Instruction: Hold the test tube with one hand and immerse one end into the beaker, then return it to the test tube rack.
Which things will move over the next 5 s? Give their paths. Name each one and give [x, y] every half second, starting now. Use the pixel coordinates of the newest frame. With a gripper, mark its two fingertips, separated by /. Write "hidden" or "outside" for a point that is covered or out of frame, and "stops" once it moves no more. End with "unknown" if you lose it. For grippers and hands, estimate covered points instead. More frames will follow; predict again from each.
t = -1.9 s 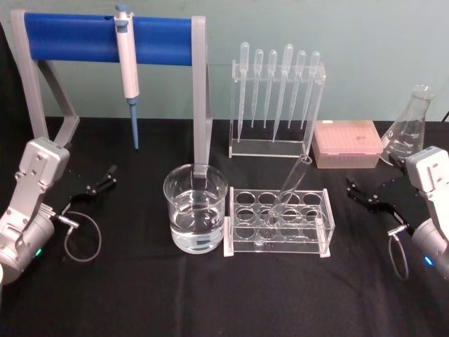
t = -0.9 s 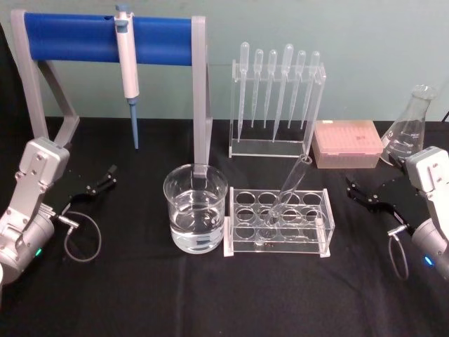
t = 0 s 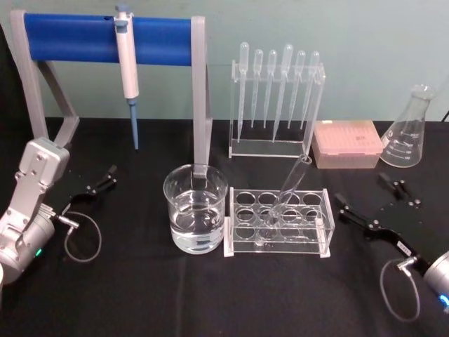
glass test tube: [283, 201] [283, 201] [283, 201] [283, 200] [283, 194] [282, 171] [261, 140] [216, 122] [201, 136] [196, 167] [198, 179]
robot's right gripper: [338, 202]/[379, 181] [286, 189]/[321, 170] [268, 186]/[301, 169] [277, 179]/[293, 172] [282, 171]/[291, 167] [275, 143]/[284, 137] [255, 113]/[264, 106] [202, 97]/[211, 90] [187, 113]/[196, 106] [182, 142]/[190, 135] [184, 159]/[192, 151]

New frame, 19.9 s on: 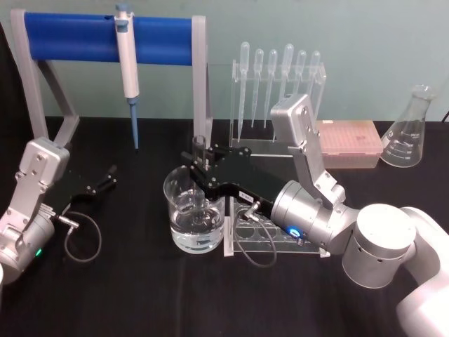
glass test tube: [199, 183] [199, 183] [199, 183] [199, 179] [199, 158] [211, 127] [261, 134] [277, 157] [277, 171] [272, 185] [269, 200]
robot's right gripper: [186, 160]/[194, 153] [186, 160]/[194, 153] [186, 160]/[194, 153] [186, 160]/[194, 153] [182, 151]/[190, 144] [193, 95]/[202, 87] [254, 105]/[263, 97] [269, 137]/[278, 129] [266, 149]/[275, 141] [260, 162]/[269, 154] [258, 180]/[267, 173]

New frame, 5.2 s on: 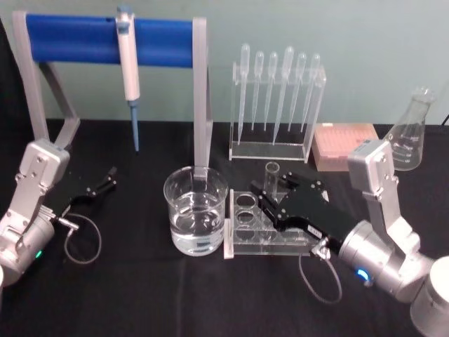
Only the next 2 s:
robot's right gripper: [255, 186]/[267, 176] [264, 194]/[295, 171] [334, 186]/[381, 166] [363, 199]/[409, 187] [343, 194]/[386, 176]

